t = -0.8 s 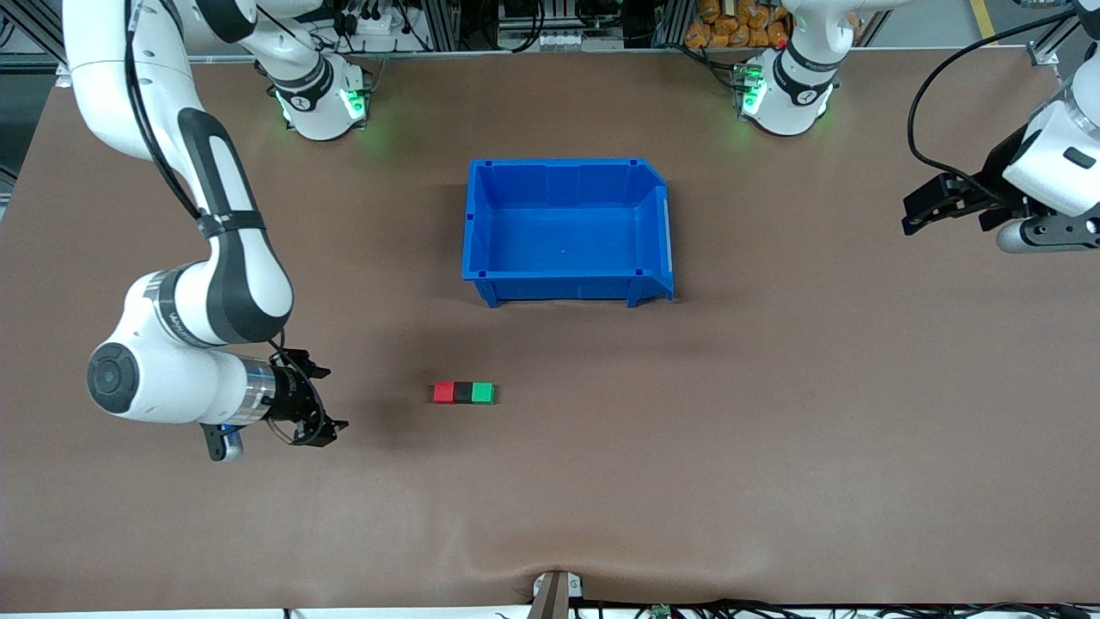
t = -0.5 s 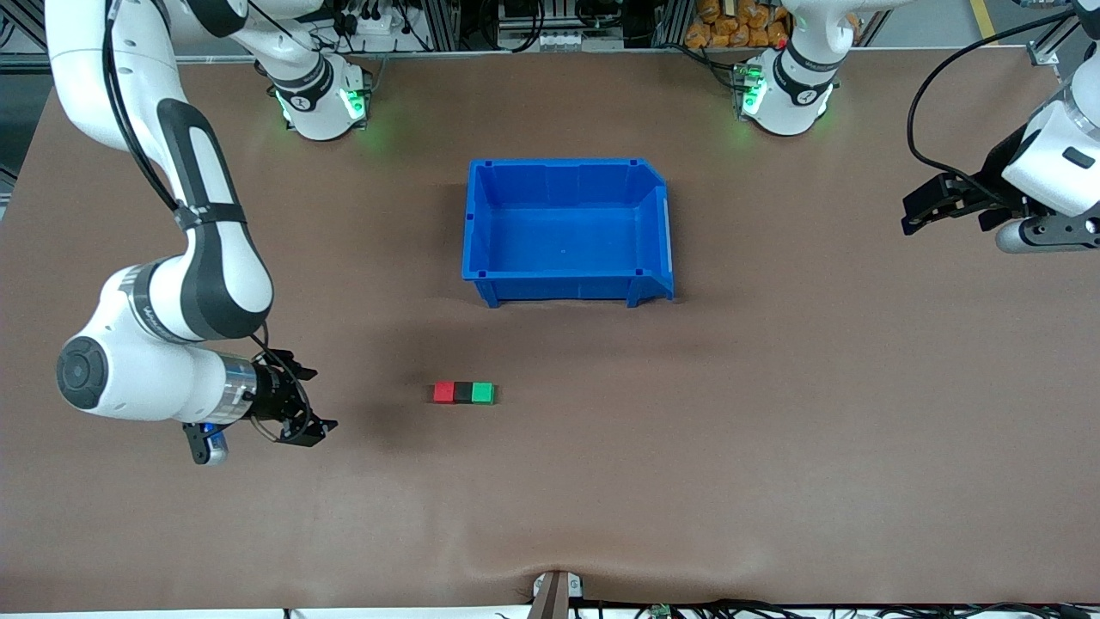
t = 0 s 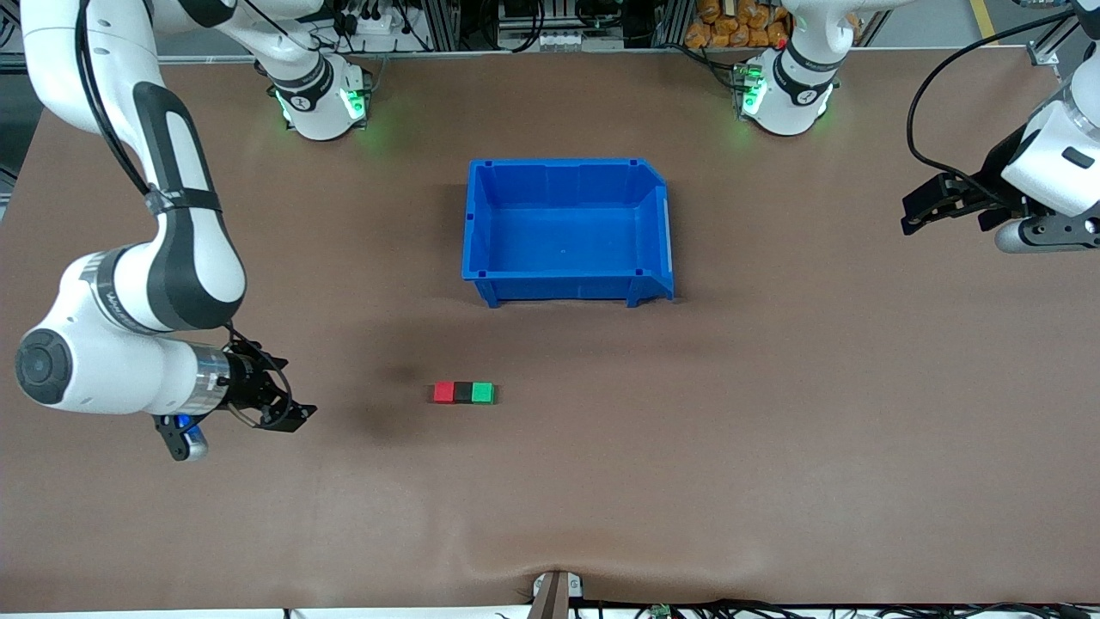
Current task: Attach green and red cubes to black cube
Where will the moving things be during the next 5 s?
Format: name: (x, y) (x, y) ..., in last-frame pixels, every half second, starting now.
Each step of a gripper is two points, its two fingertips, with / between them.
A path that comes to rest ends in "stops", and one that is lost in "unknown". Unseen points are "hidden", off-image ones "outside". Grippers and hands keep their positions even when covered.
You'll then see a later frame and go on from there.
left gripper: (316, 409)/(287, 363) (294, 399)/(261, 358) (273, 384)/(239, 356) (256, 370)/(227, 353) (241, 363)/(217, 351) (209, 348)/(196, 339) (186, 328)/(176, 316) (164, 308)/(155, 293) (147, 285)/(139, 267) (134, 258)/(124, 236) (122, 226)/(112, 200)

